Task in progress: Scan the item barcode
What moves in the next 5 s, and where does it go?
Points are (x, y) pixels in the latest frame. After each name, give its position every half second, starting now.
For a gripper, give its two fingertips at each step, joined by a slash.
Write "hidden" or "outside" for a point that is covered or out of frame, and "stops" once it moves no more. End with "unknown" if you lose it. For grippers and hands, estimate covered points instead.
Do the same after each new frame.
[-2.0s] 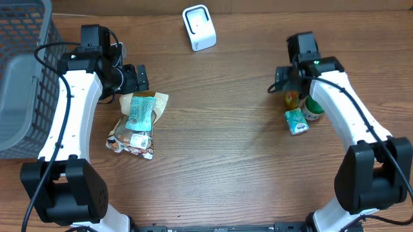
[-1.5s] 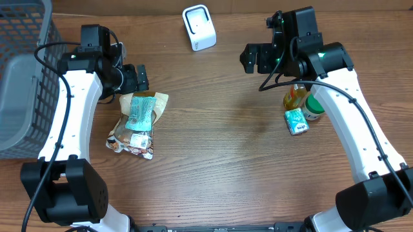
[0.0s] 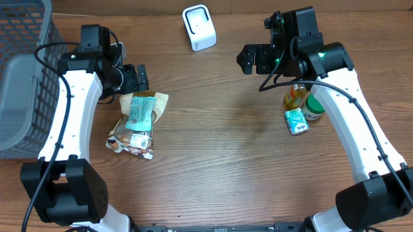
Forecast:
teal packet: (141, 113) (141, 113) (141, 113) (141, 113) (141, 113) (149, 109) (164, 100) (152, 113) (145, 116) (148, 114) (163, 112)
brown and clear snack bag: (137, 125) (137, 125) (137, 125) (137, 125) (137, 125) (147, 123) (166, 119) (154, 126) (147, 127) stops
robot's left gripper: (116, 91)/(147, 83) (116, 93)/(145, 85) (121, 104)/(121, 104) (118, 105)/(118, 105) (118, 103)/(118, 103) (117, 103)/(118, 103) (119, 104)/(121, 103) stops
robot's right gripper: (241, 60)/(271, 59) (241, 60)/(271, 59) (223, 60)/(242, 60) (154, 100)/(166, 100) (139, 114)/(153, 116) (150, 118)/(150, 118) (171, 107)/(171, 107) (150, 115)/(153, 115) (149, 113)/(161, 112) (156, 119)/(156, 119) (180, 109)/(180, 109)

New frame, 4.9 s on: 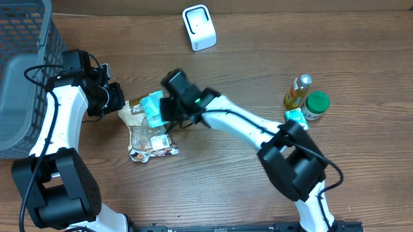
teal packet: (156, 108) (184, 121) (201, 128) (201, 129) (201, 130) (201, 131) (200, 131) (199, 131) (199, 131) (199, 132) (200, 134)
robot's left gripper: (120, 105)/(124, 103) (130, 102)/(133, 101) (172, 102)/(178, 102) (200, 115)/(200, 115) (204, 123)/(204, 123) (199, 122)/(200, 122) (194, 115)/(194, 115) (185, 119)/(185, 119) (191, 122)/(191, 122) (191, 121)/(191, 121) (190, 119)/(190, 119)
robot's right gripper: (166, 110)/(166, 110) (204, 130)/(204, 130) (220, 121)/(229, 119) (214, 125)/(217, 125) (210, 124)/(211, 124) (215, 125)/(216, 125) (209, 124)/(209, 124) (204, 137)/(204, 137) (205, 135)/(205, 135) (207, 140)/(207, 140) (208, 142)/(208, 142)

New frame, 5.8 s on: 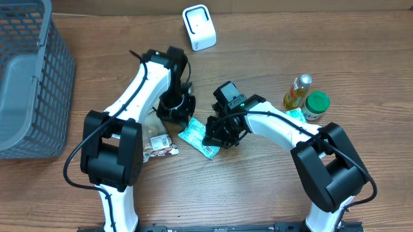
robot's left gripper: (186, 125)/(186, 125) (185, 131)/(185, 131) (176, 112)/(176, 112) (193, 136)/(193, 136) (189, 116)/(189, 116) (191, 125)/(191, 125) (187, 131)/(188, 131) (186, 128)/(186, 128) (185, 115)/(185, 115) (184, 117)/(185, 117) (170, 114)/(189, 114)
robot's right gripper: (205, 144)/(206, 144) (214, 143)/(216, 144) (212, 135)/(217, 136) (217, 150)/(220, 150) (207, 152)/(211, 152) (206, 151)/(209, 151) (208, 150)/(208, 150) (207, 157)/(208, 157) (205, 140)/(205, 140) (206, 150)/(207, 150) (206, 149)/(206, 149)

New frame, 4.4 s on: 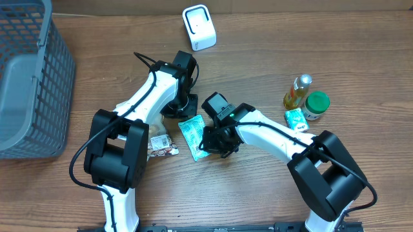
teal packet: (196, 137) (195, 137) (195, 137) (196, 136) (197, 136) (201, 137) (203, 138) (201, 139) (203, 137) (205, 110) (207, 102)
robot's left gripper: (184, 117)/(185, 117) (174, 115)/(188, 114) (176, 114)/(194, 117) (180, 121)/(197, 123) (182, 126)/(199, 127) (189, 130)/(196, 129) (191, 130)/(199, 130) (188, 135)/(201, 133) (193, 135)/(194, 135) (194, 107)/(195, 107) (201, 101)/(201, 101)
robot's right gripper: (208, 151)/(209, 151) (205, 148)/(205, 148) (207, 151)/(207, 151) (216, 141)/(217, 141) (217, 141)/(218, 141) (217, 142)/(218, 142) (207, 140)/(212, 140) (208, 146)/(212, 146) (208, 145)/(210, 146) (223, 117)/(237, 118) (215, 105)/(223, 105)

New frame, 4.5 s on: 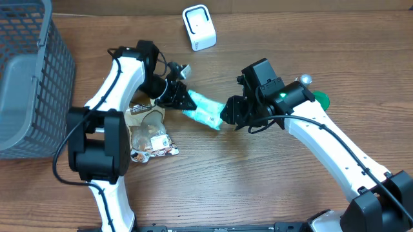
teal packet: (205, 110) (207, 102) (209, 95) (214, 93) (211, 92) (209, 92) (204, 87) (187, 69) (177, 59) hidden hidden
robot's left gripper: (194, 107)/(195, 107) (201, 101)/(201, 101) (197, 101)/(205, 99) (206, 91)/(210, 90) (208, 88)/(209, 87) (209, 88)/(209, 88) (207, 85)/(207, 85) (196, 77)/(197, 77) (149, 9)/(151, 9) outside outside/(192, 1)
robot's right gripper: (223, 117)/(237, 118) (215, 105)/(223, 105) (217, 97)/(218, 97) (225, 94)/(225, 94) (219, 95)/(219, 95) (220, 91)/(221, 91) (218, 97)/(222, 98) (221, 100)/(238, 100) (230, 100)/(254, 100) stops

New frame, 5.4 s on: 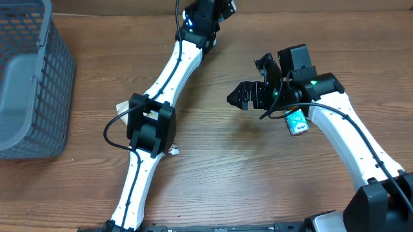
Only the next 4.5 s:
teal packet: hidden hidden hidden hidden (209, 102) (233, 124) (242, 128) (238, 126) (238, 126) (245, 128)
robot's left gripper: (200, 8)/(201, 9) (203, 19)/(204, 20) (199, 1)/(201, 3) (184, 48)/(186, 49) (210, 99)/(212, 99) (233, 118)/(234, 118) (232, 122)/(250, 122) (218, 105)/(219, 105) (215, 116)/(215, 116) (218, 119)/(218, 119)

